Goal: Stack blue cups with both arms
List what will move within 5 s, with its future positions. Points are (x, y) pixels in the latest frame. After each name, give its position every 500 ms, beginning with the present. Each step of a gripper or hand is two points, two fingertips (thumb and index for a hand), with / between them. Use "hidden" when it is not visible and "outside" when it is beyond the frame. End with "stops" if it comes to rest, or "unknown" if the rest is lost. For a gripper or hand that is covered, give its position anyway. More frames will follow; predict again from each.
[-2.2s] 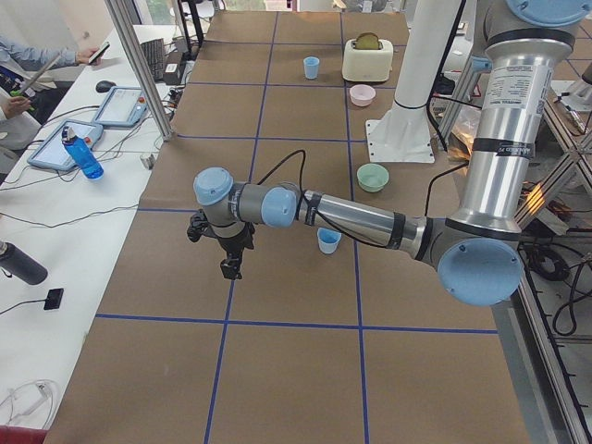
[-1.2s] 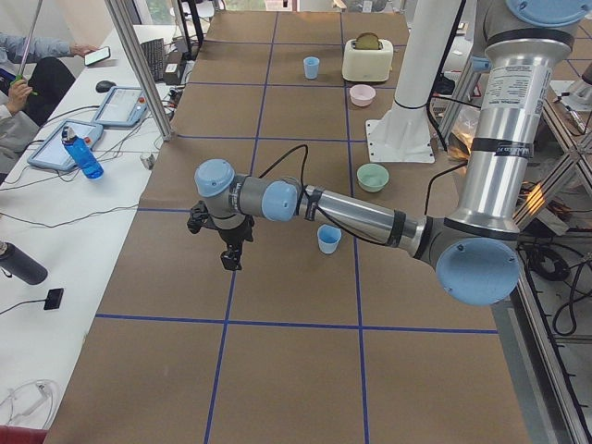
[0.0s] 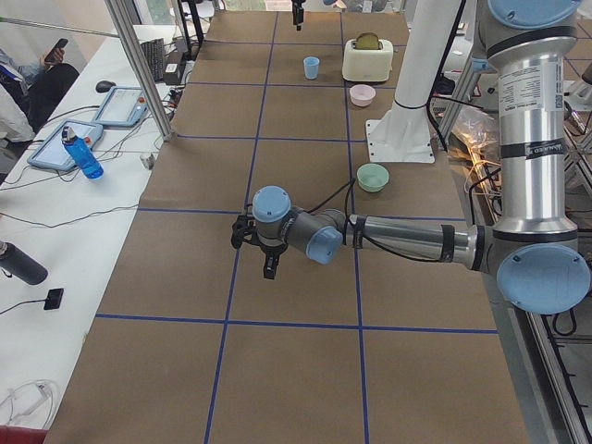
human hand on the left: outside outside outside outside outside outside outside outside (10, 79)/(12, 85) (26, 106)/(32, 112) (30, 111)/(36, 116)
robot's left gripper: (272, 274)/(278, 247) (286, 275)/(291, 248) (292, 274)/(296, 248) (304, 268)/(308, 242) (313, 267)/(317, 241) (318, 265)/(322, 240) (323, 261)/(328, 237) (327, 255)/(330, 240) (328, 248)/(328, 245) (326, 239)/(326, 239) (317, 218)/(317, 217)
robot's right gripper: (298, 30)/(295, 25) (302, 36)/(299, 30) (305, 47)/(302, 40) (306, 51)/(303, 44) (307, 55)/(304, 48) stops

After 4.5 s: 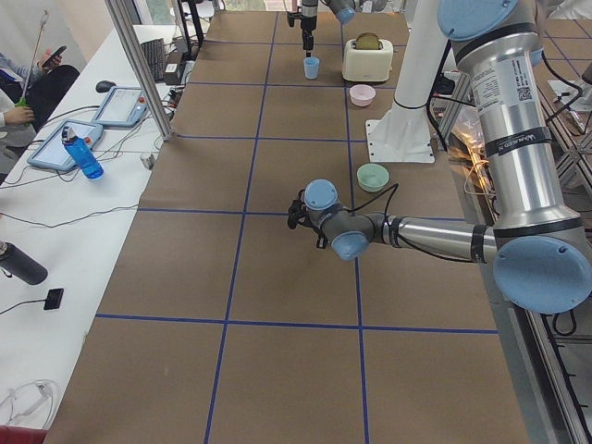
light blue cup: hidden hidden (288, 161) (286, 153) (282, 139) (279, 128) (279, 125) (279, 128) stops
light blue cup: (312, 68) (312, 68) (312, 68) (312, 68) (312, 68) (312, 68) (312, 68) (311, 67) (309, 67) (302, 63) (294, 59)
human hand on the right: (52, 55)/(59, 58) (54, 59)/(61, 62) (57, 63)/(64, 66) (59, 65)/(65, 68) stops
robot's left gripper: (326, 238)/(326, 238) (315, 216)/(315, 215) (290, 179)/(290, 179) (277, 154)/(277, 154) (274, 139)/(274, 139) (280, 130)/(280, 130) (278, 129)/(278, 128) (278, 132)/(279, 132) (279, 133)/(279, 132) (280, 133)/(280, 133) (279, 133)/(280, 127)
robot's right gripper: (307, 57)/(304, 50) (307, 57)/(304, 50) (307, 57)/(304, 50) (307, 57)/(304, 50) (308, 58)/(305, 50) (310, 61)/(307, 54) (312, 65)/(309, 58) (311, 65)/(310, 61) (308, 63)/(308, 63) (302, 60)/(302, 59) (292, 55)/(292, 54)

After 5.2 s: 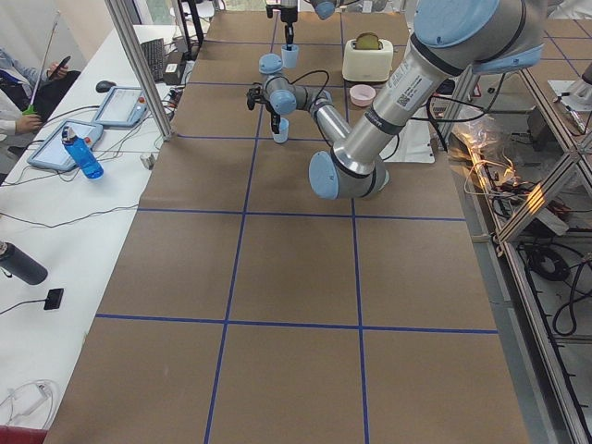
light blue cup: (290, 56) (285, 65) (281, 73) (276, 88) (275, 100) (279, 108) (281, 112) (281, 115) (281, 116) hidden hidden
robot's left gripper: (277, 133)/(278, 123) (266, 135)/(268, 122) (256, 150)/(262, 135) (247, 169)/(256, 152) (245, 177)/(254, 159) (244, 178)/(254, 160) (244, 178)/(254, 160) (244, 178)/(254, 160) (244, 178)/(254, 160) (244, 178)/(254, 160) (237, 180)/(247, 161)
robot's right gripper: (288, 52)/(288, 52) (281, 52)/(281, 52) (280, 70)/(280, 70) (274, 88)/(274, 87) (274, 99)/(274, 98) (280, 105)/(280, 105) (280, 107)/(280, 107) (281, 110)/(281, 110) (280, 110)/(281, 110) (280, 112)/(280, 106) (274, 105)/(274, 95)

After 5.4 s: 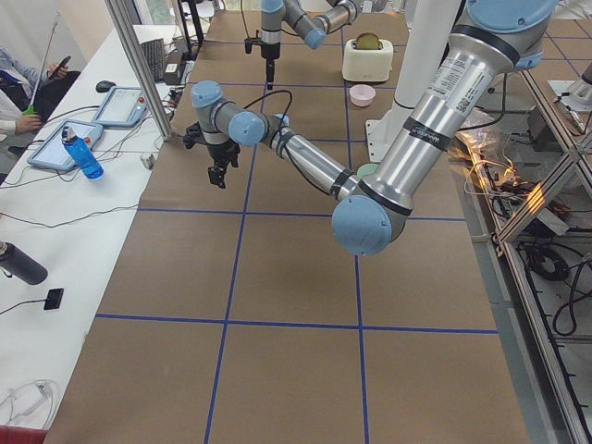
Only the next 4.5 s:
human hand on the left: (34, 115)/(41, 120) (34, 115)/(41, 120) (34, 115)/(41, 120) (33, 113)/(40, 118) (30, 110)/(38, 116) (29, 109)/(38, 114) (27, 107)/(37, 113) stops
robot's left gripper: (223, 188)/(235, 169) (201, 214)/(217, 194) (193, 246)/(211, 223) (190, 261)/(209, 237) (198, 279)/(216, 252) (220, 299)/(234, 270) (254, 314)/(266, 283) (275, 317)/(285, 285) stops
robot's right gripper: (269, 90)/(269, 81) (260, 71)/(261, 62) (256, 48)/(261, 39) (271, 20)/(275, 12) (288, 8)/outside (296, 4)/outside stops

